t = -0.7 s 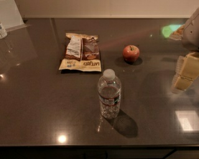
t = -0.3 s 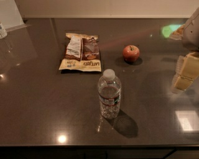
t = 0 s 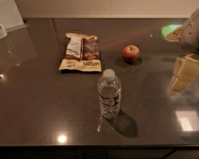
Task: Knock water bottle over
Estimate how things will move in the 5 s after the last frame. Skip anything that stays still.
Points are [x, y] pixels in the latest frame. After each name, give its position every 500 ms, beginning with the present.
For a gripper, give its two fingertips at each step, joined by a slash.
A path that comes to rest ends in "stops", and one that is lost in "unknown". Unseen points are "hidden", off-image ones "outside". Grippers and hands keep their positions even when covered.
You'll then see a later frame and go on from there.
clear plastic water bottle: [109, 95] [109, 95] [109, 95] [109, 95] [109, 95] [109, 95] [108, 93] [109, 89] [113, 80] [120, 73] [130, 72]
robot gripper with yellow fingers: [165, 38]/[171, 94] [148, 45]/[157, 100] [132, 52]/[144, 107] [119, 59]/[132, 114] [112, 61]/[125, 116] [107, 66]/[117, 113] [104, 75]/[105, 103] [105, 75]/[104, 95] [107, 66]/[107, 86] [113, 61]/[114, 80] [122, 60]/[124, 78]

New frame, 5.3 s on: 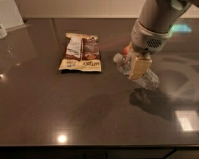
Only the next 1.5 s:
clear plastic water bottle: [137, 72] [142, 73] [143, 75] [143, 77]
robot gripper with yellow fingers: [128, 61]/[131, 78] [134, 62]/[137, 80] [137, 66]/[139, 83] [138, 68]/[139, 86]

